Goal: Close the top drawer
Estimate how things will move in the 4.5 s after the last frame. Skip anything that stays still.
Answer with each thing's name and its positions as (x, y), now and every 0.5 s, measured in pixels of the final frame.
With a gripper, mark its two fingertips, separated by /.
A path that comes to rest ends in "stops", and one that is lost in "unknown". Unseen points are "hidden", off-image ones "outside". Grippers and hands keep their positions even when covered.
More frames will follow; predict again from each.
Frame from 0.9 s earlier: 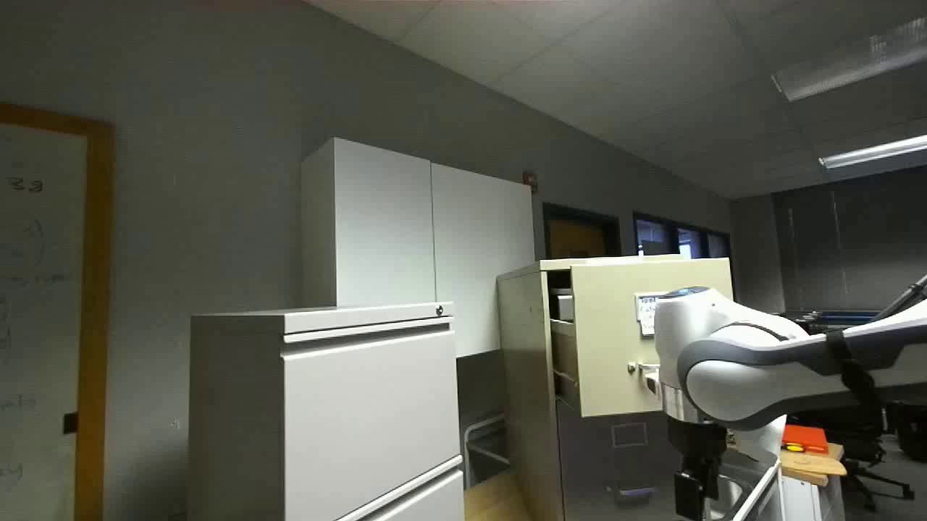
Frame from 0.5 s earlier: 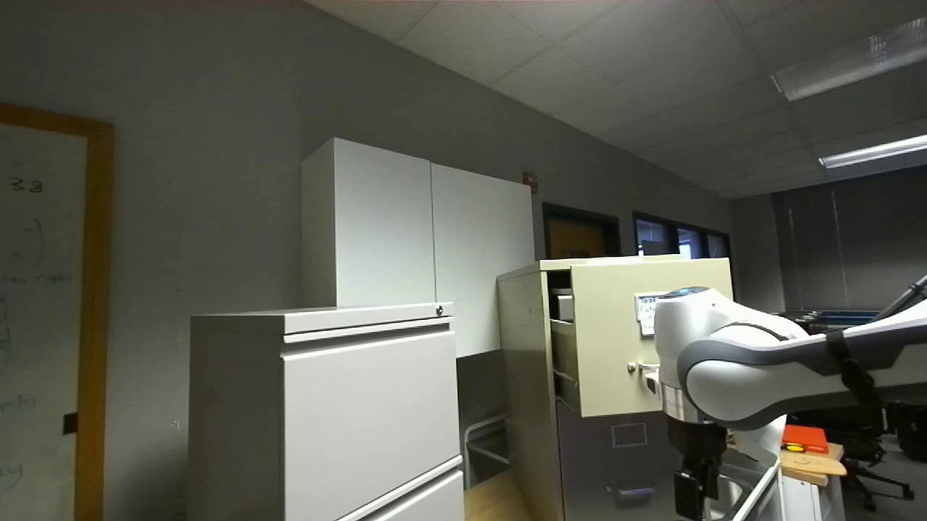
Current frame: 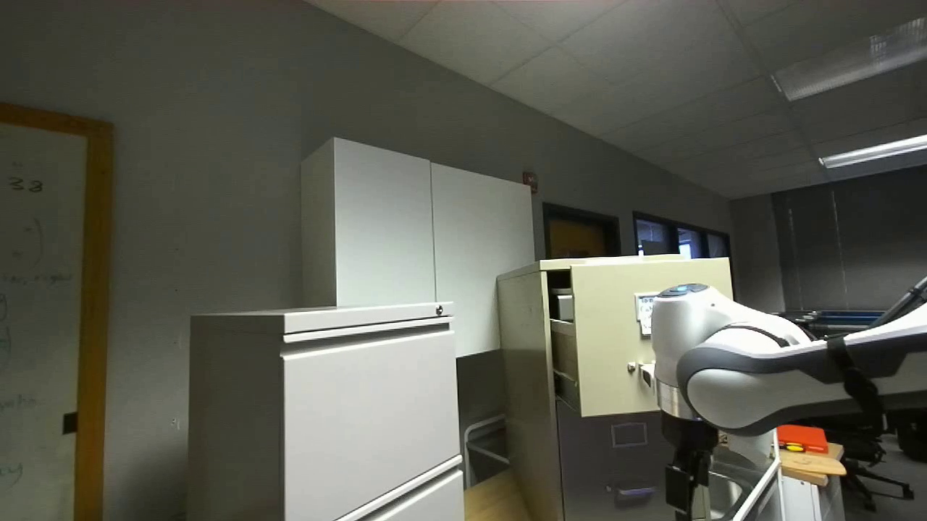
beige filing cabinet drawer: (645, 336) (645, 336) (645, 336) (645, 336) (643, 335) (637, 334) (632, 332) (630, 331) stops
gripper: (703, 486)/outside (643, 437)/(632, 453) (614, 383)/(614, 384) (622, 343)/(622, 344) (615, 349)/(615, 349) (606, 347)/(606, 347) (600, 344)/(599, 345) (598, 343)/(598, 344) (595, 342)/(594, 342) (589, 341)/(589, 342)

